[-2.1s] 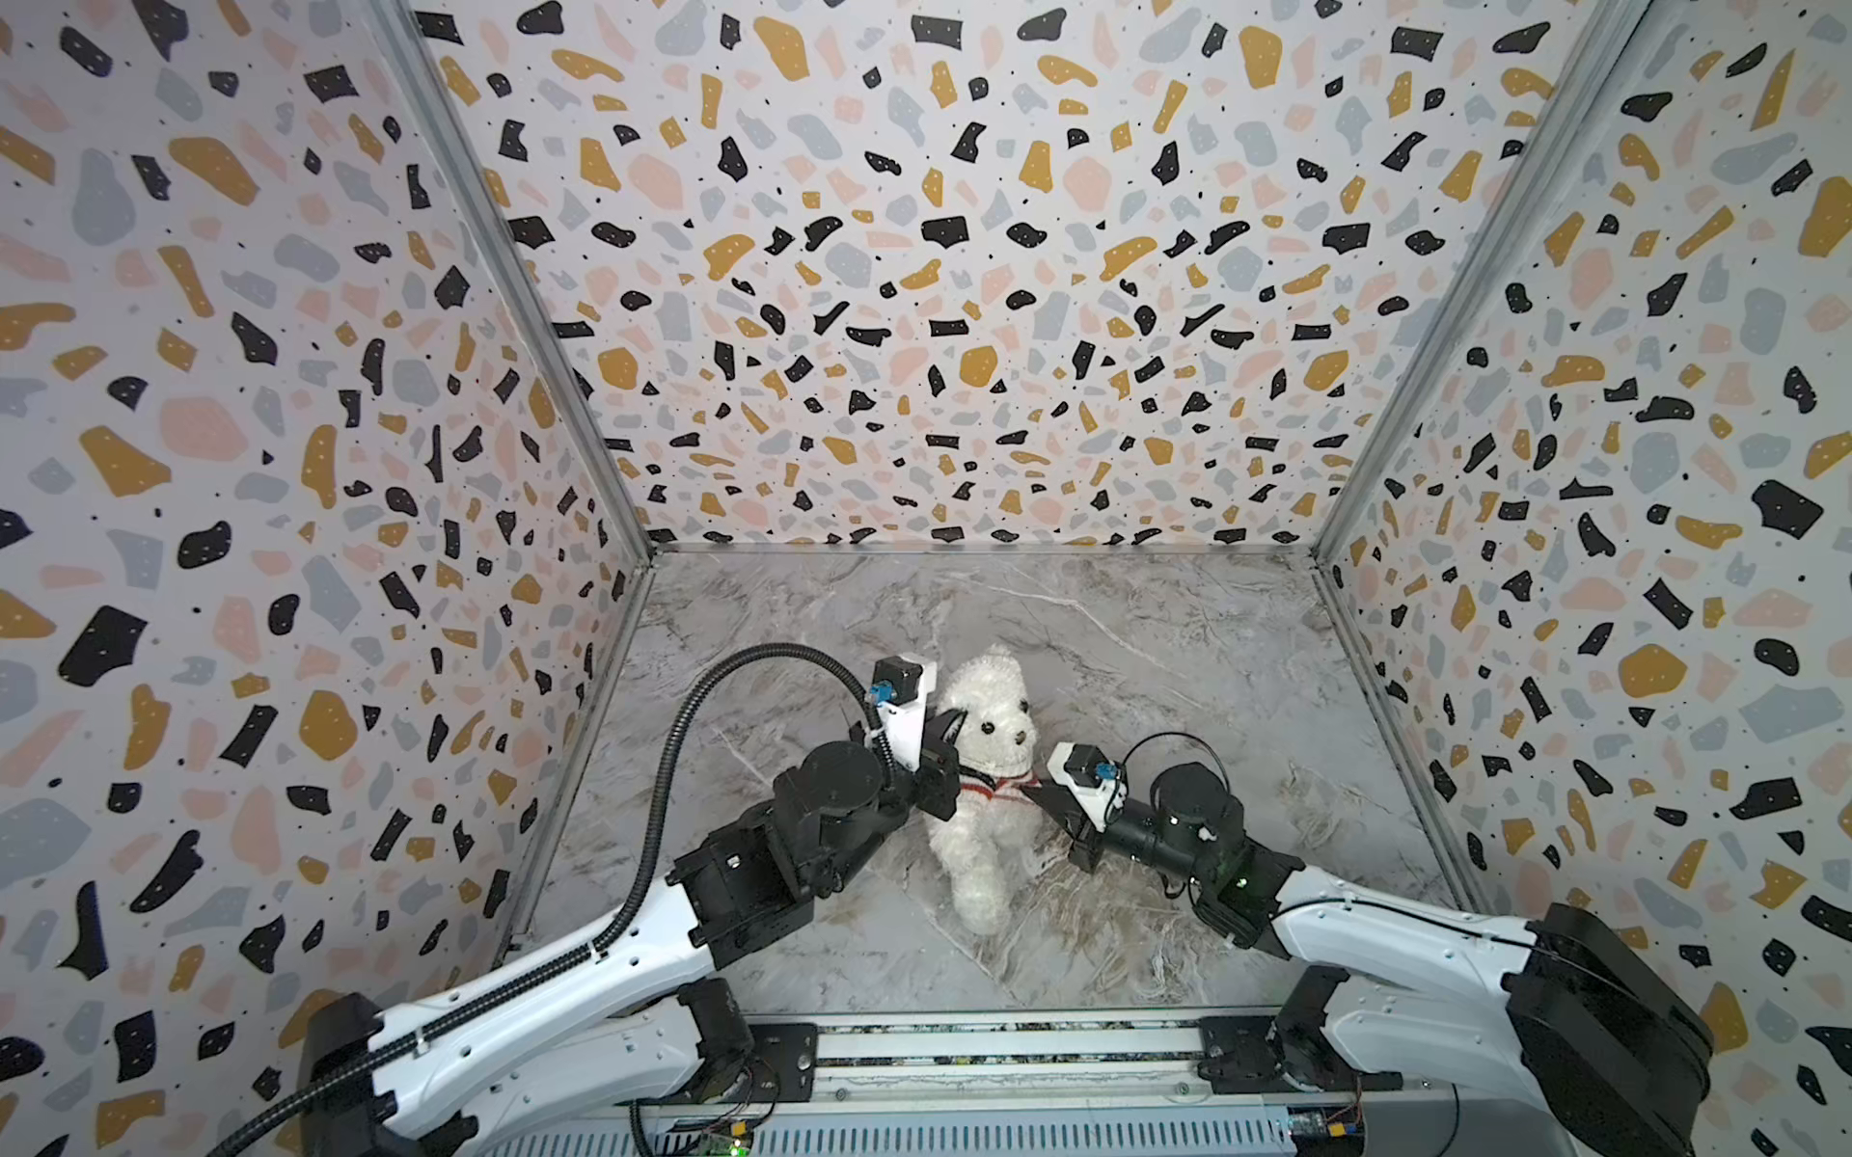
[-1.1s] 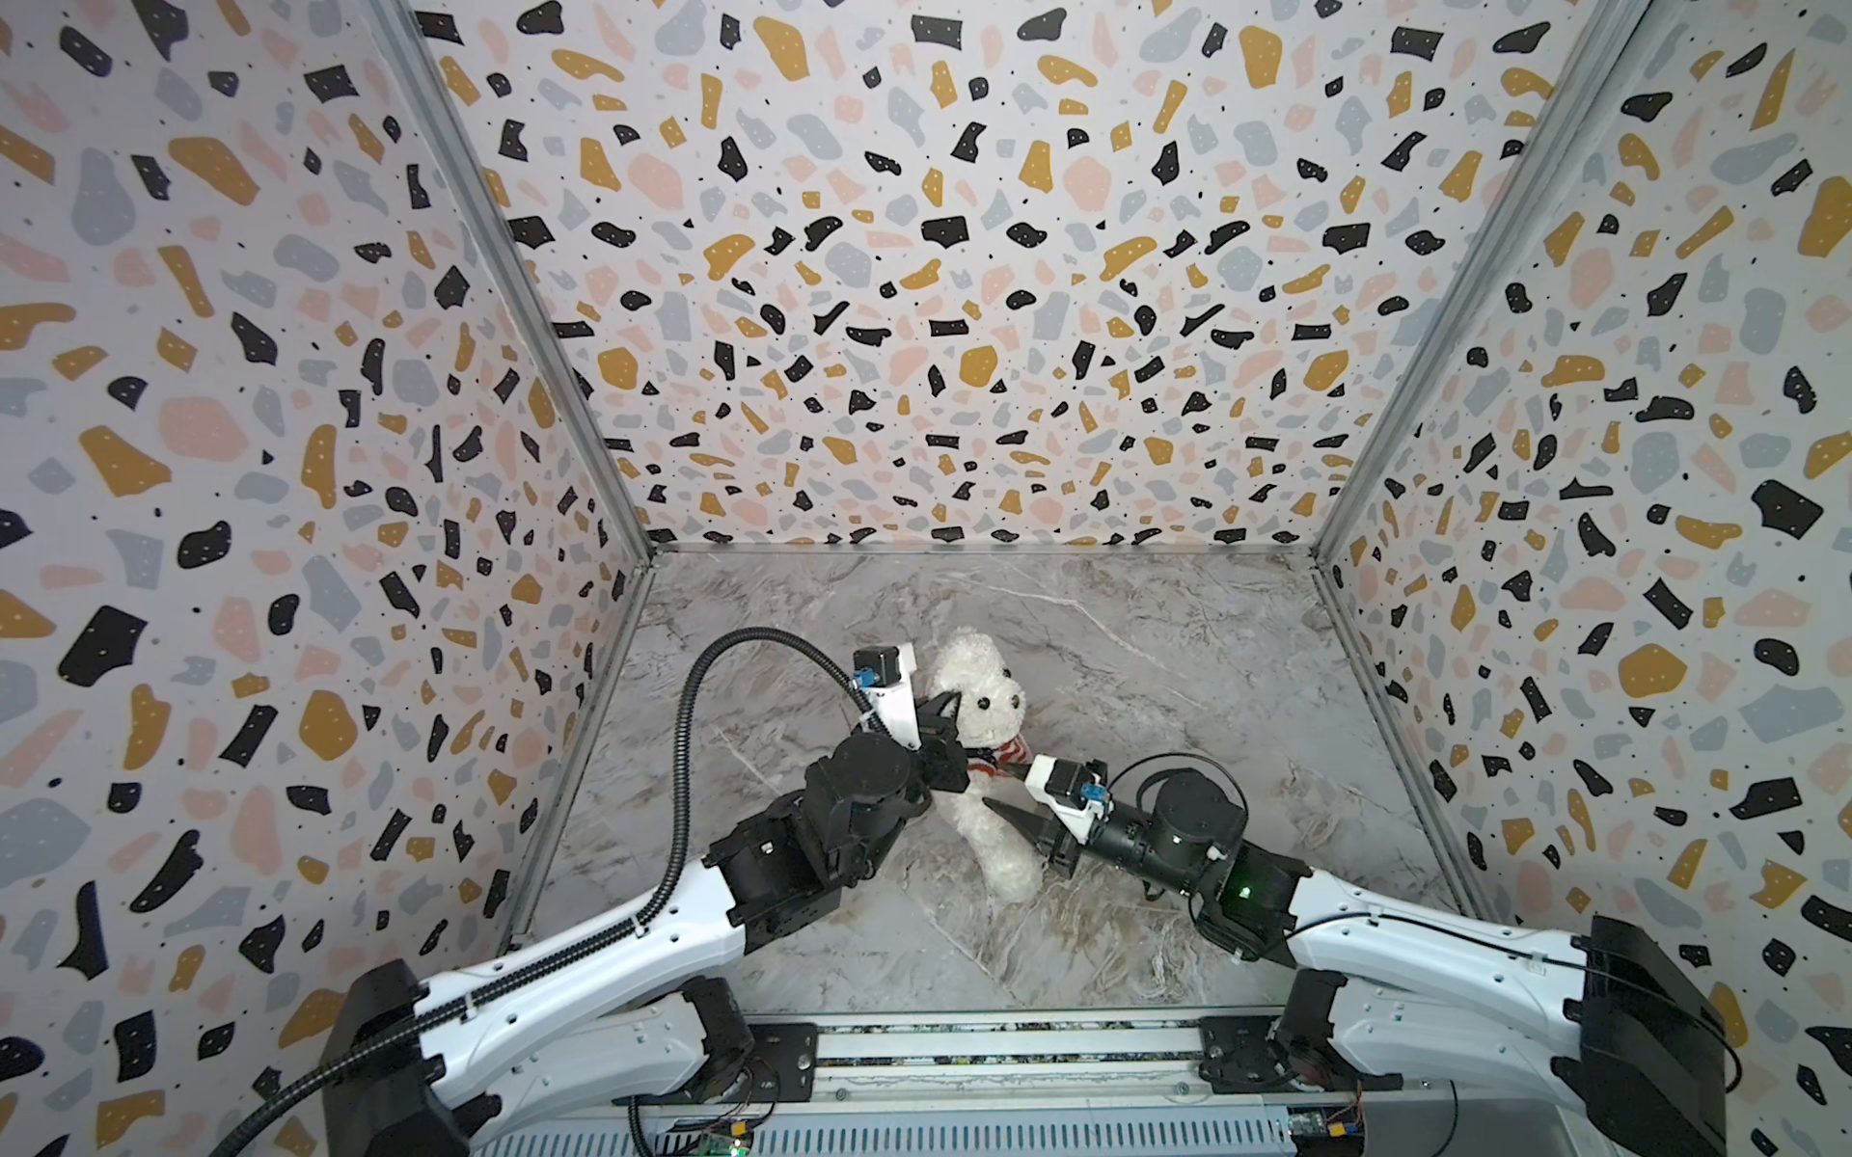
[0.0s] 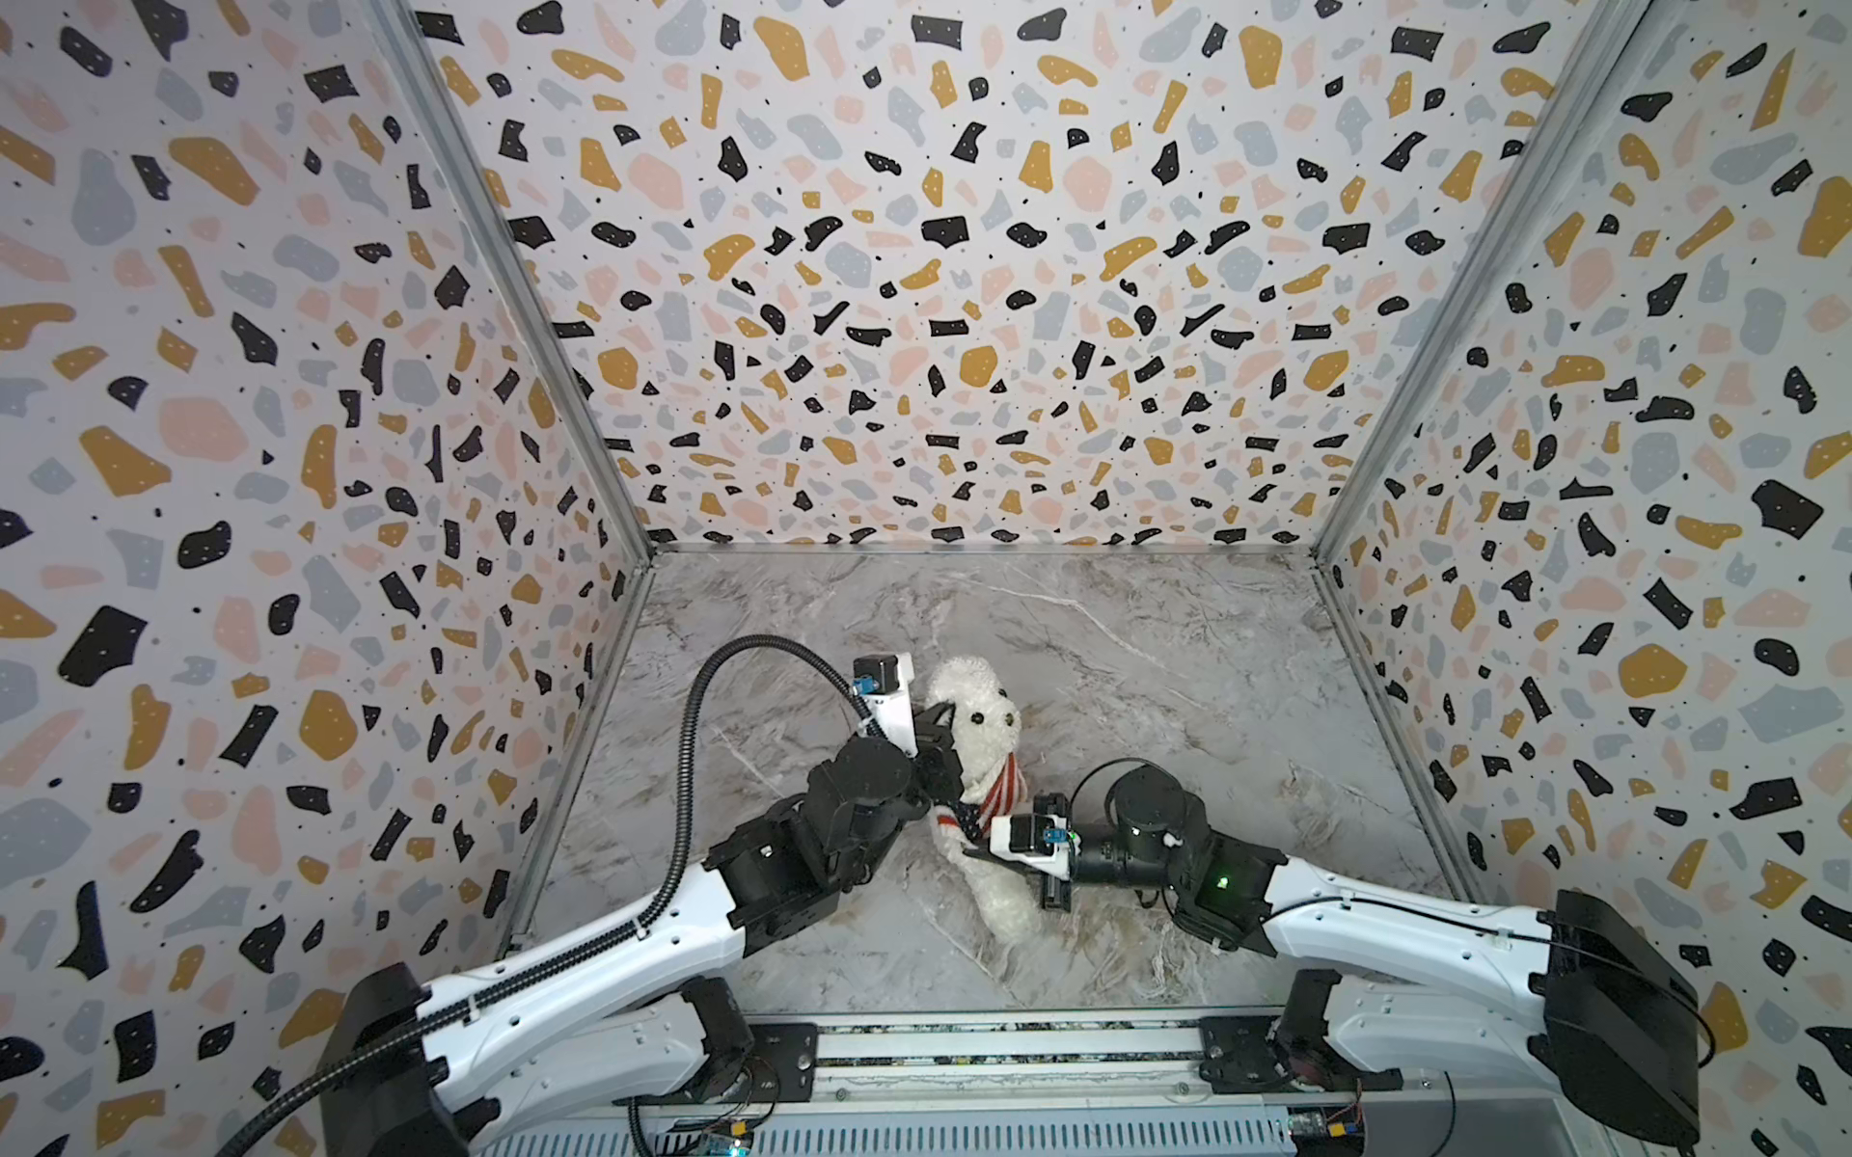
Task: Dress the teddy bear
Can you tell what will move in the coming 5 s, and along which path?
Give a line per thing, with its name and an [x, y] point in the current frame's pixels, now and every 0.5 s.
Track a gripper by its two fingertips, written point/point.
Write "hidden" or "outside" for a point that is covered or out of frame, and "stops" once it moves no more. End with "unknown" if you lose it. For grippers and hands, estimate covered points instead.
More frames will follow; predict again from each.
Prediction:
white teddy bear: [978, 787] [978, 761] [988, 767] [998, 772] [1002, 779] [1008, 784] stops
robot's left gripper: [944, 699]/[947, 700] [944, 700]/[946, 700] [955, 702]/[957, 702] [974, 705]/[976, 706] [979, 709]/[981, 709] [982, 710]/[984, 711] [989, 712]/[991, 712] stops
robot's right gripper: [965, 849]/[965, 848] [989, 811]/[993, 801] [1024, 830]/[1036, 799] [1034, 818]/[1046, 793] [1031, 815]/[1038, 802] [1021, 824]/[1026, 814] [1023, 815]/[1031, 800] [1022, 814]/[1035, 789] [1014, 810]/[1024, 789] [1005, 813]/[1014, 793] [999, 796]/[1009, 777]

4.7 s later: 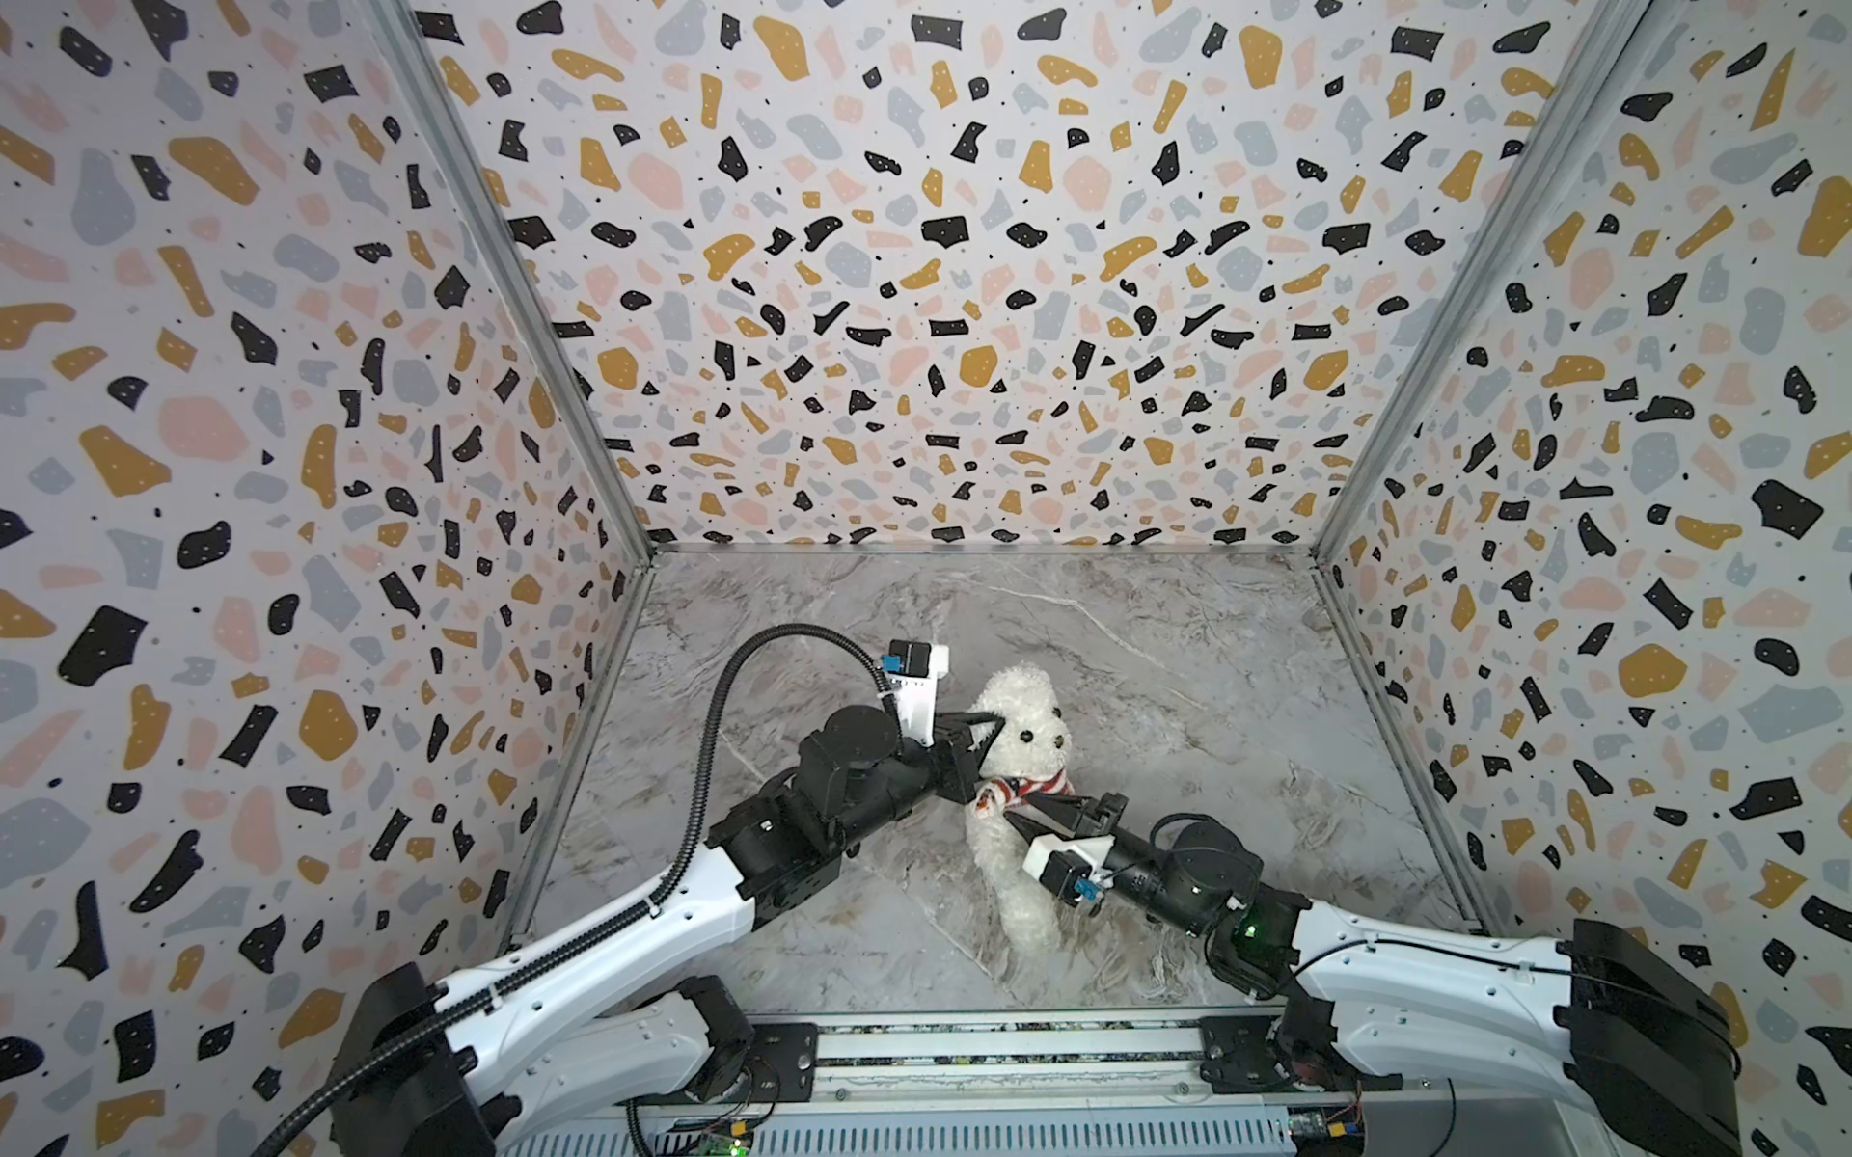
white teddy bear: [1019, 795] [1016, 774] [1013, 765] [1006, 768] [997, 769] [987, 769] [978, 769] [981, 758] [1004, 769] [1013, 781] [1025, 806]
red and white striped sweater: [1016, 793] [1016, 780] [1013, 776] [1004, 780] [995, 790] [986, 801] [978, 813] [981, 798] [995, 807] [995, 824] [998, 850]
robot's left gripper: [1000, 718]/[1002, 718] [1003, 712]/[1005, 712] [1004, 707]/[1006, 708] [985, 695]/[987, 696] [968, 703]/[970, 703] [965, 705]/[967, 705] [947, 700]/[949, 700] [944, 693]/[946, 693] [984, 703]/[986, 704] [1007, 719]/[1009, 720] [1021, 750]/[1022, 752]
robot's right gripper: [1009, 807]/[1019, 787] [1001, 784]/[1010, 767] [1007, 759]/[1007, 759] [997, 804]/[997, 804] [972, 839]/[972, 839] [978, 873]/[978, 872] [985, 870]/[985, 870] [1008, 847]/[1008, 847] [1000, 860]/[1006, 843] [1052, 839]/[1073, 791] [1064, 848]/[1088, 790]

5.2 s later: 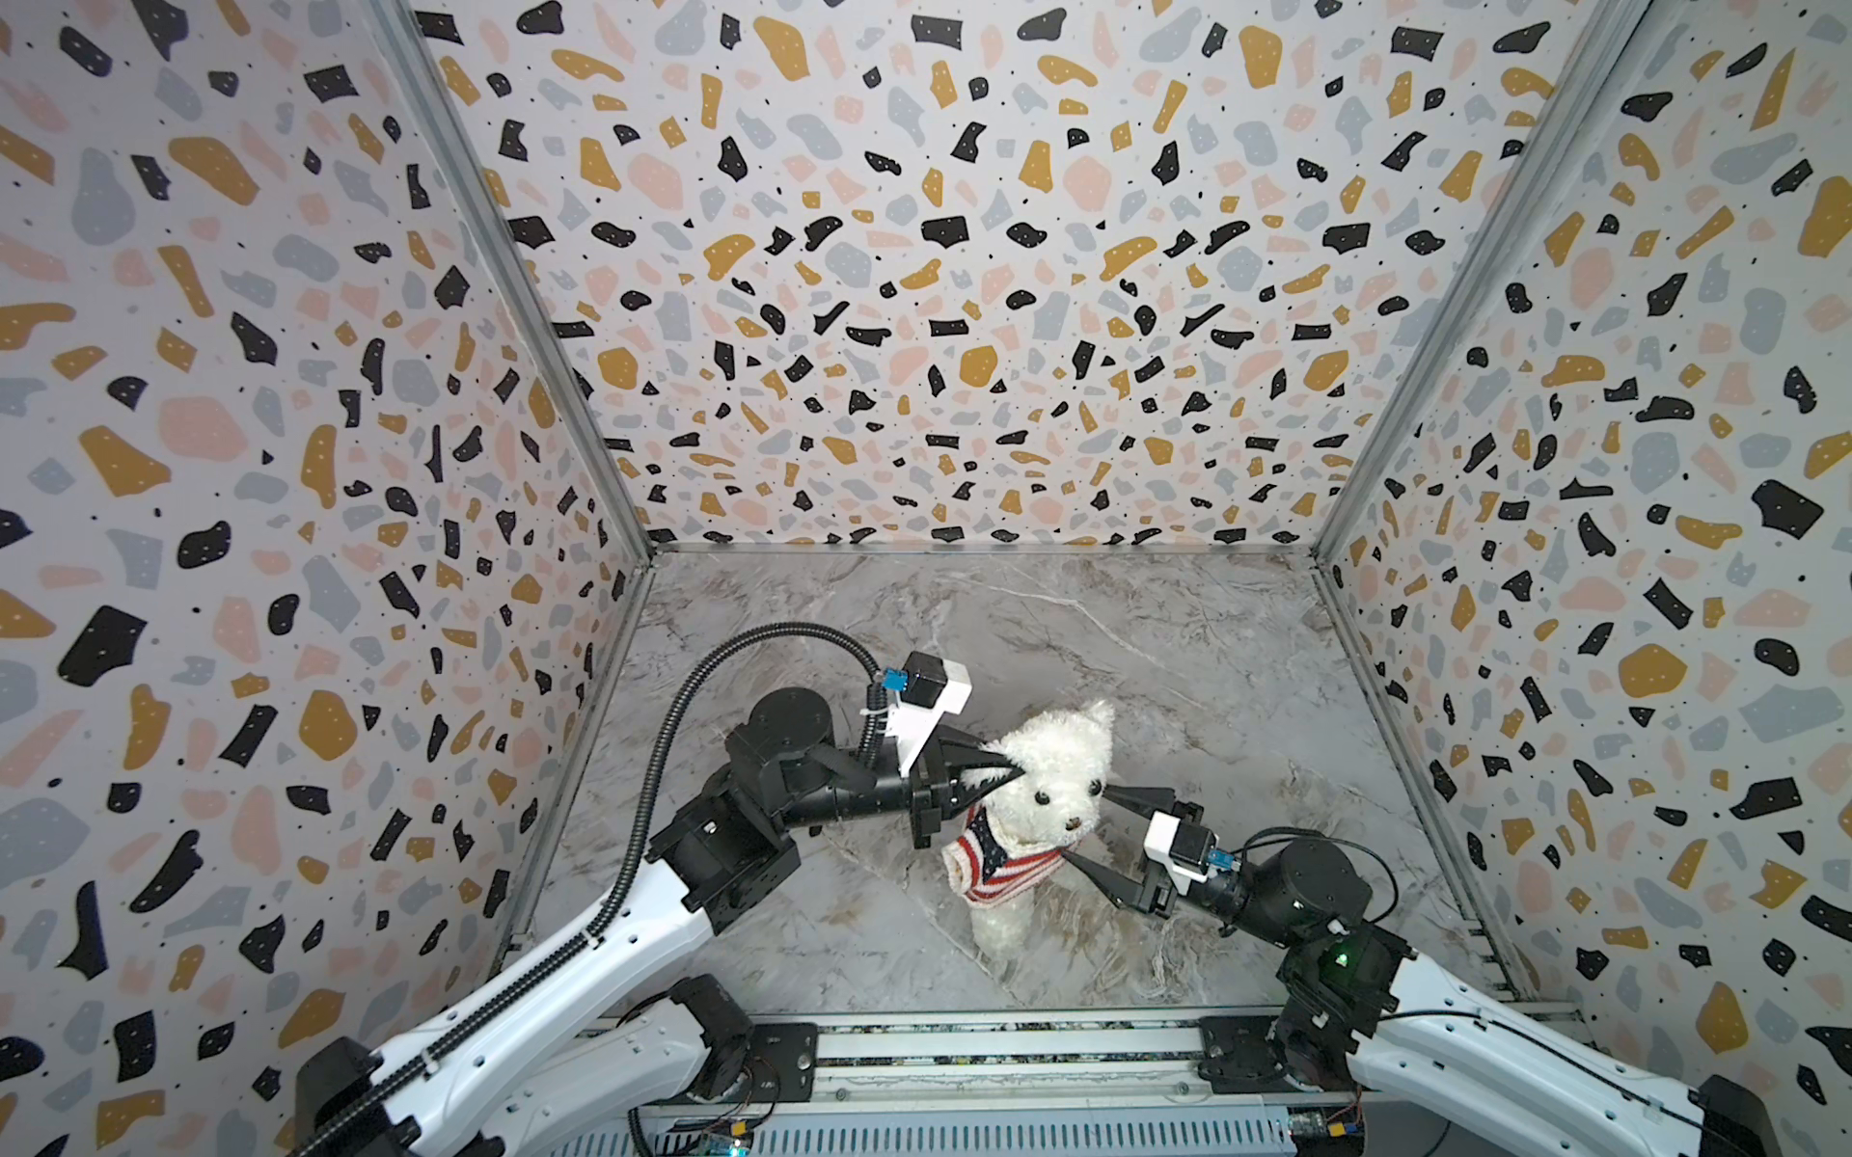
white teddy bear: [1027, 816] [1032, 818] [1035, 828] [1050, 782] [1052, 763] [1054, 761] [1055, 764] [1047, 765] [1038, 767] stops
red and white striped sweater: [998, 859] [986, 866] [993, 870] [1021, 824] [1044, 775] [1059, 749] [1059, 748] [1054, 743] stops
robot's left gripper: [1025, 760]/[1026, 763] [1043, 790]/[1044, 793] [1050, 792]/[1050, 796] [1012, 732]/[1051, 802] [1000, 697]/[1045, 758] [1011, 715]/[1050, 775] [1021, 736]/[1034, 757] [1003, 729]/[1006, 732] stops
robot's right gripper: [1064, 848]/[1089, 788] [1048, 843]/[1072, 780] [1054, 831]/[1055, 826] [1065, 785]/[1067, 781] [1055, 759]/[1058, 756] [1040, 759]/[1041, 756] [1038, 763]/[1040, 760] [1035, 786]/[1060, 748] [1097, 738]/[1114, 719] [1078, 762]/[1081, 757] [1066, 767]/[1074, 757]

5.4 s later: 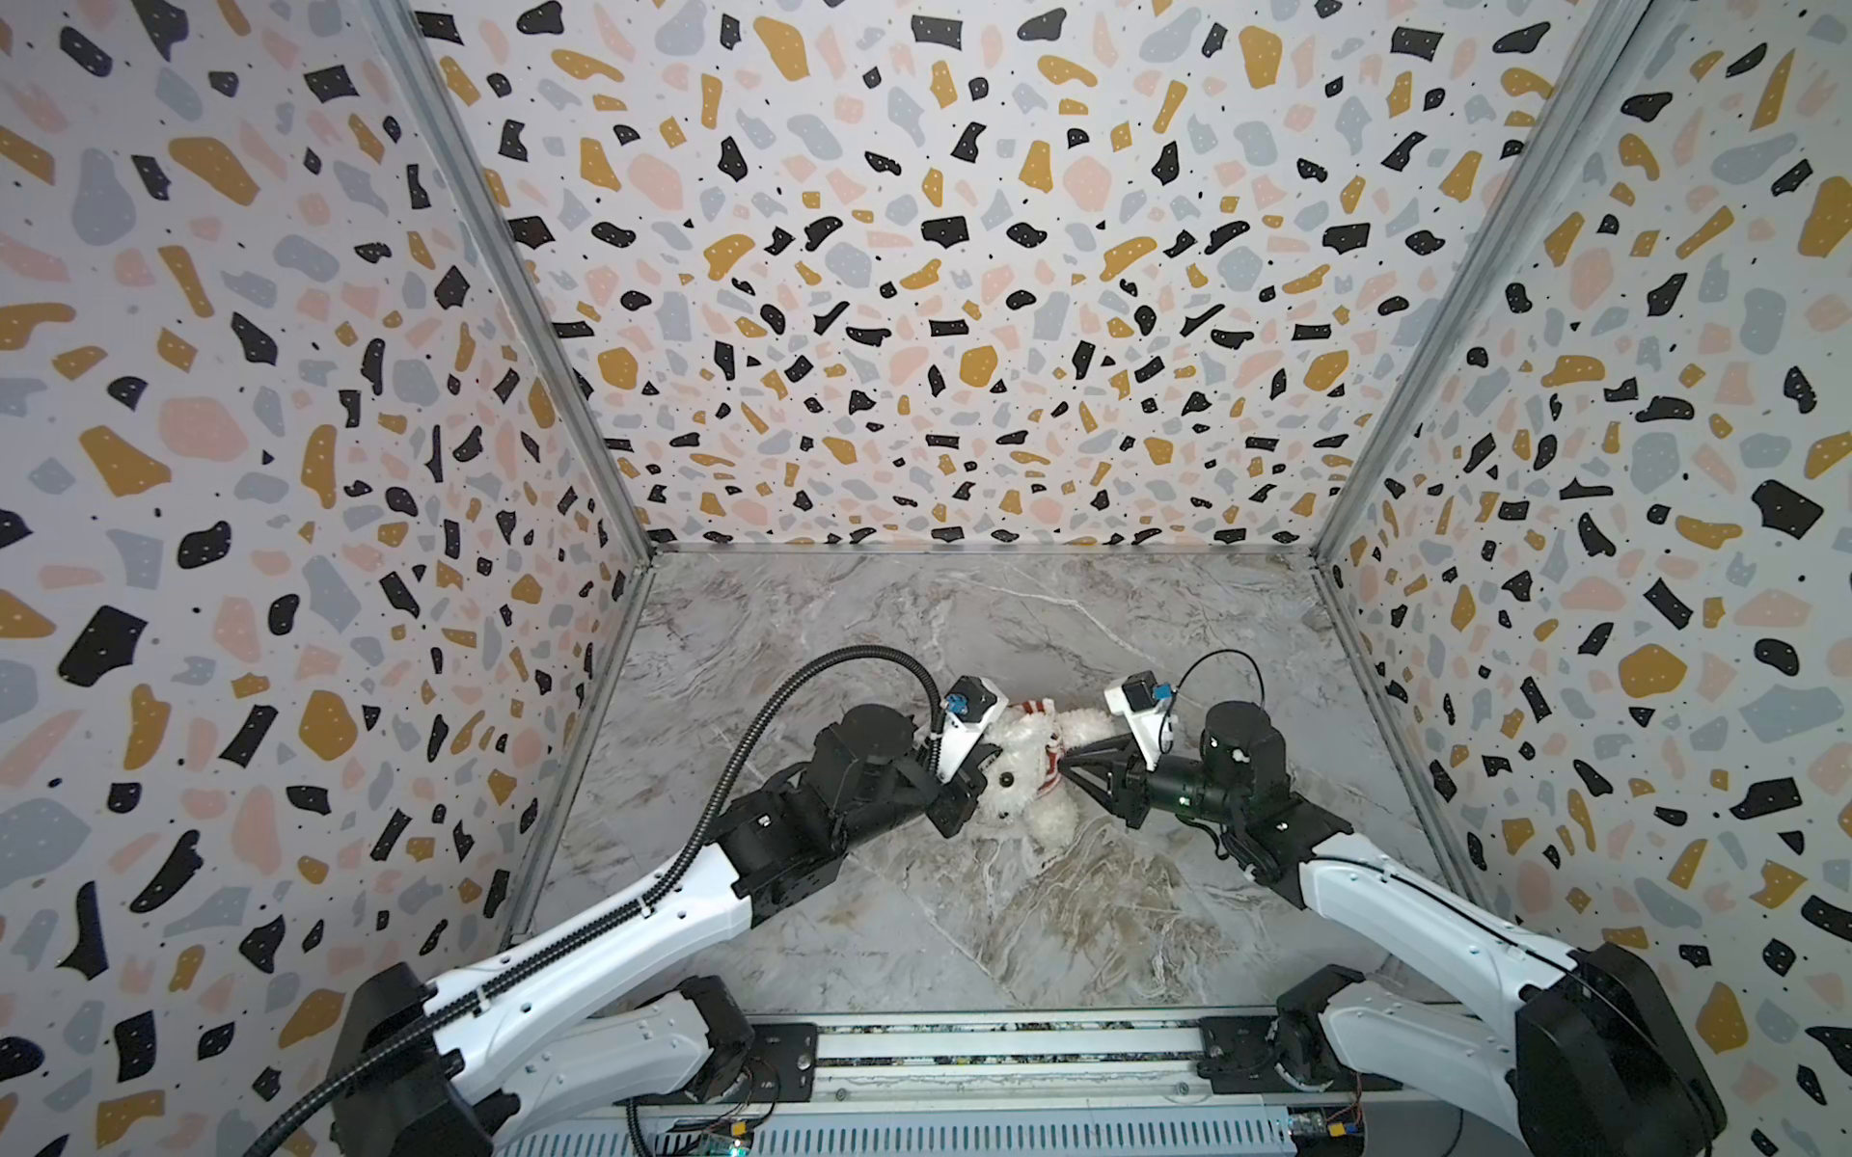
robot's left gripper: [999, 743]/[1002, 746] [1003, 745]/[1006, 748] [1002, 740]/[1005, 743] [989, 753]/[993, 756] [975, 754]/[979, 757] [958, 750]/[962, 753] [955, 750]/[958, 752] [973, 752]/[976, 755] [975, 765]/[978, 769] stops
robot's right gripper: [1062, 763]/[1070, 754] [1059, 760]/[1065, 753] [1060, 750]/[1061, 750] [1112, 739]/[1112, 739] [1133, 748]/[1133, 748] [1136, 747]/[1136, 747] [1125, 753]/[1126, 753] [1118, 750]/[1125, 738] [1093, 739]/[1093, 739] [1089, 740]/[1089, 740] [1074, 764]/[1074, 764]

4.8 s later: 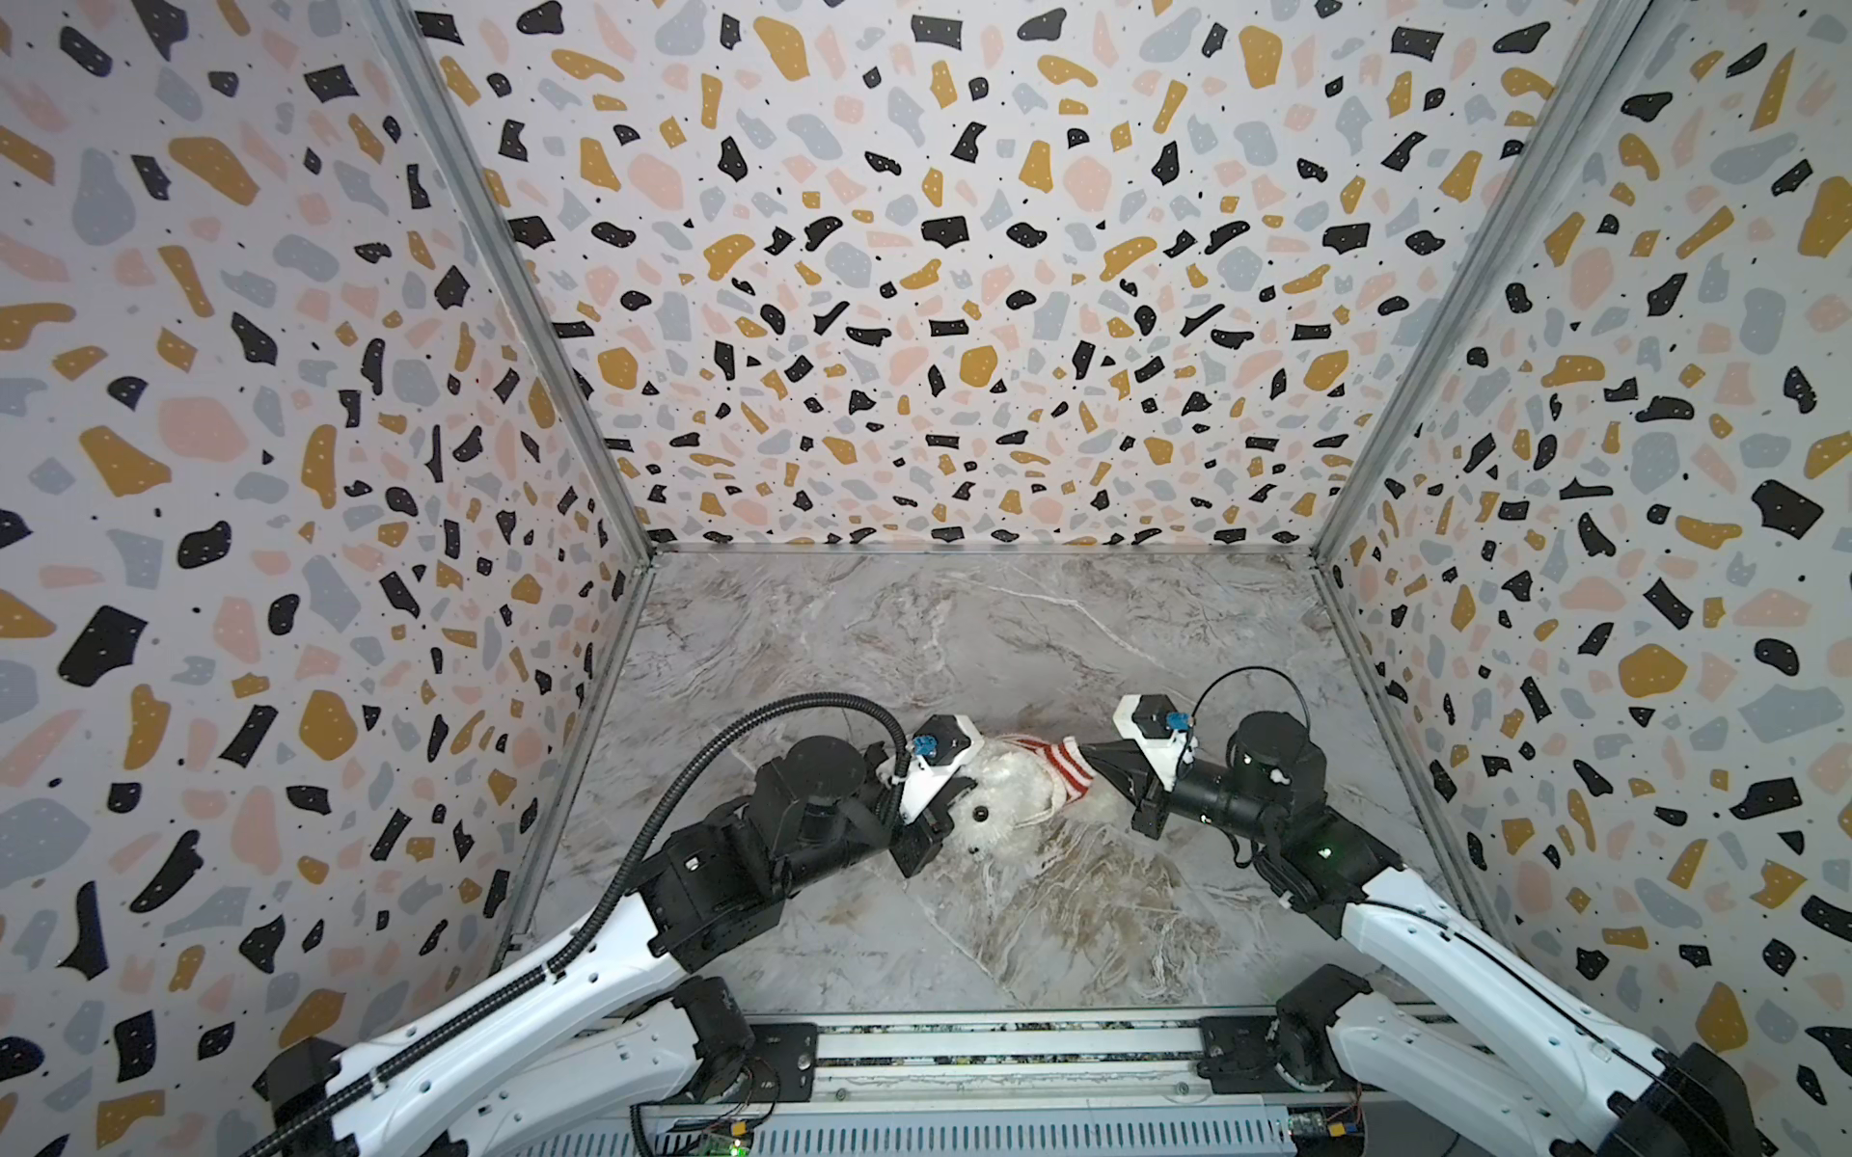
white teddy bear: [1022, 790] [1019, 798] [1016, 813] [1010, 827] [1004, 845] [998, 856] [997, 841] [992, 840] [992, 844] [992, 849] [995, 786]
red and white striped sweater: [1056, 769] [1042, 778] [1045, 793] [1042, 813] [1027, 845] [1016, 864] [1017, 838] [1012, 837] [1010, 843] [998, 863] [1019, 812]
robot's left gripper: [976, 772]/[979, 776] [981, 781]/[983, 785] [982, 798]/[984, 802] [979, 805]/[981, 810] [970, 813]/[972, 818] [965, 815]/[968, 819] [966, 814]/[968, 818] [964, 816]/[966, 820] [965, 819]/[968, 824] [957, 784]/[960, 788] [914, 714]/[986, 766]
robot's right gripper: [1080, 753]/[1080, 752] [1060, 787]/[1060, 787] [1068, 781]/[1068, 781] [1050, 812]/[1050, 812] [1023, 865]/[1026, 851] [1009, 890]/[1016, 860] [1015, 854]/[1023, 837] [1003, 865]/[1012, 844] [1012, 861]/[1013, 856] [1014, 865]/[1014, 864] [1028, 812]/[1029, 812]

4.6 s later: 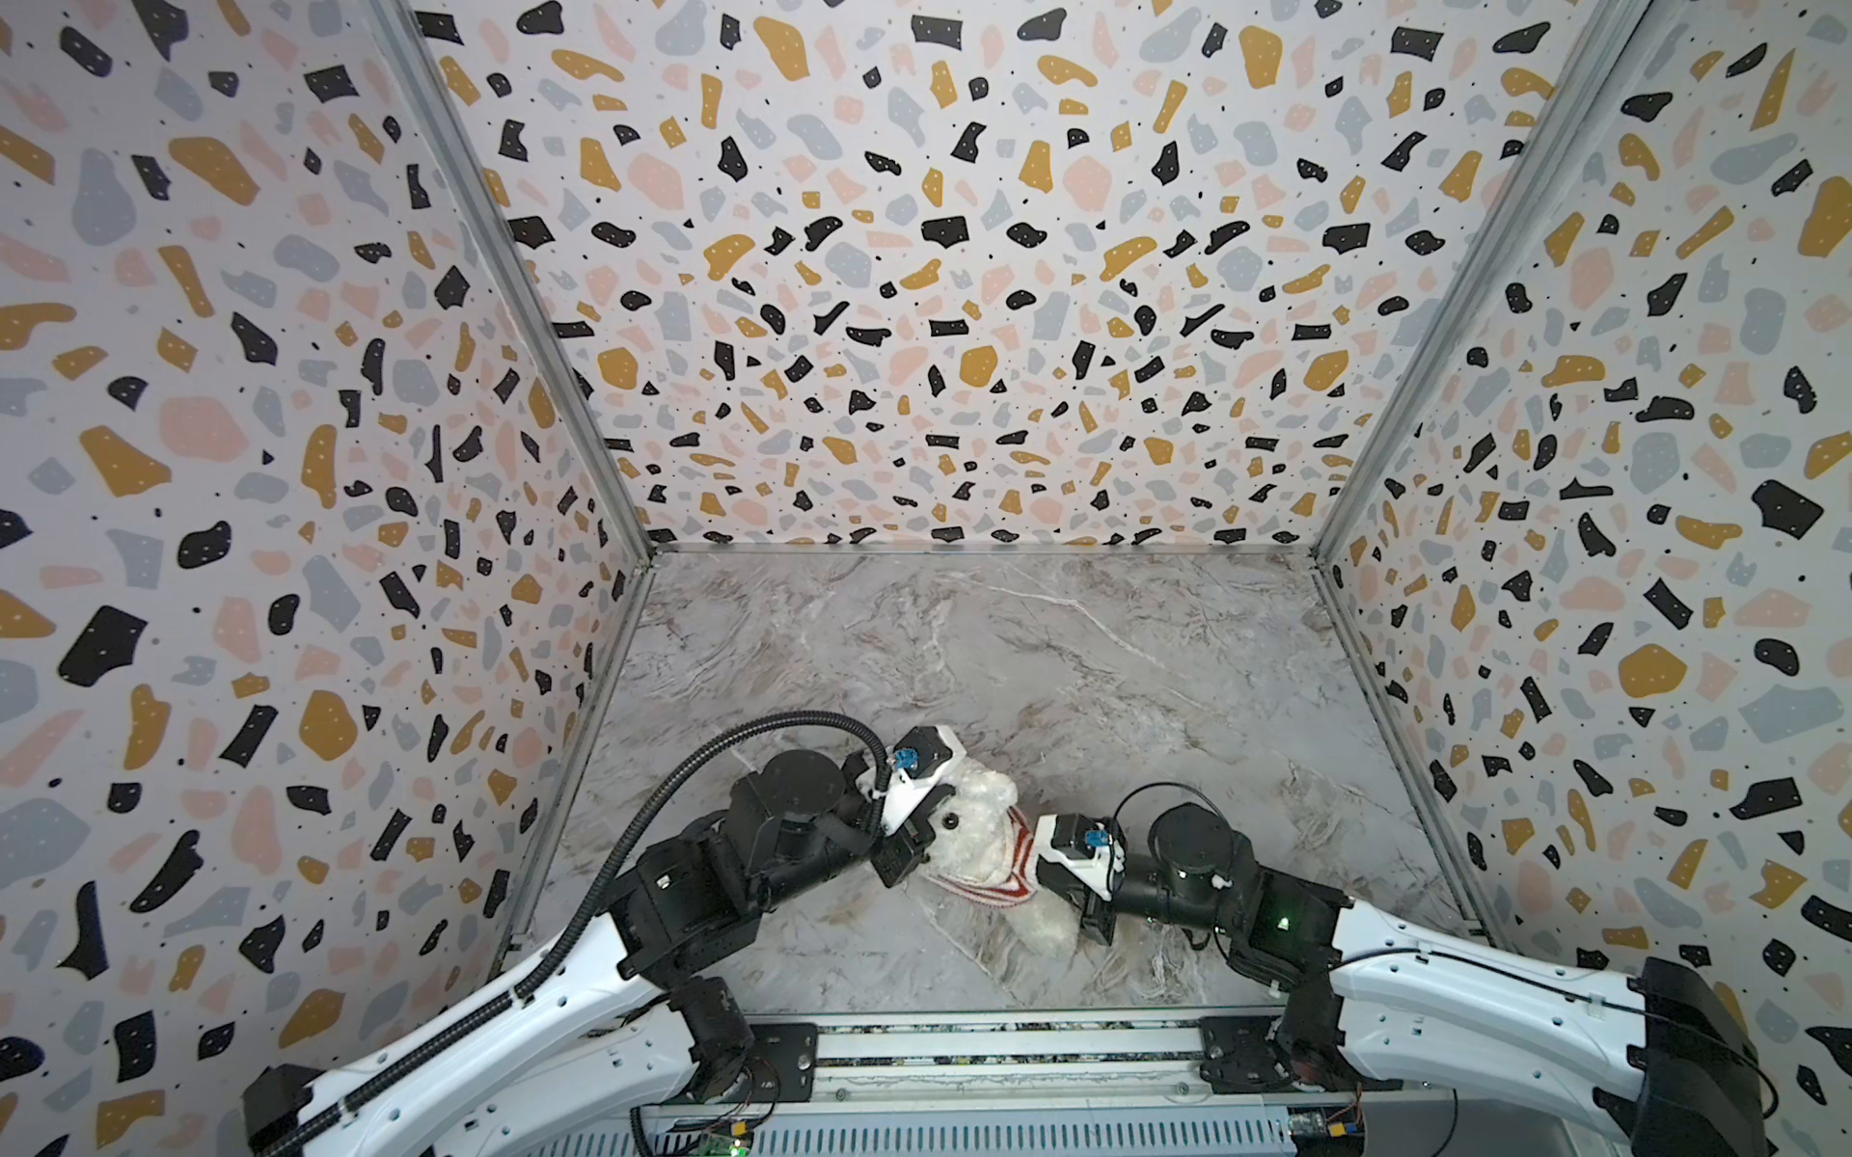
white teddy bear: [992, 850] [995, 769] [1019, 775] [1024, 782] [1028, 783] [1034, 781] [1043, 780] [1052, 778] [1056, 781] [1046, 793] [1041, 800]
red and white striped sweater: [995, 868] [1024, 798] [1022, 807] [1026, 808] [1027, 809] [1027, 807] [1026, 806] [1025, 805] [1019, 806] stops
robot's left gripper: [955, 774]/[958, 778] [906, 720]/[979, 767] [928, 792]/[978, 821] [982, 825]/[1025, 854] [1017, 840]/[1023, 844] [1001, 825]/[1002, 825] [988, 816]/[988, 817] [980, 812]/[981, 812] [969, 806]/[970, 806] [964, 806]/[965, 806] [982, 840]/[982, 841]
robot's right gripper: [1012, 864]/[1012, 864] [1034, 804]/[1034, 803] [1036, 802]/[1037, 801] [1039, 803]/[1039, 803] [1042, 806]/[1043, 806] [1046, 807]/[1047, 806] [1050, 811]/[1050, 810] [1050, 817]/[1051, 816] [1050, 825]/[1051, 825] [1045, 829]/[1046, 825] [1052, 832]/[1064, 814]

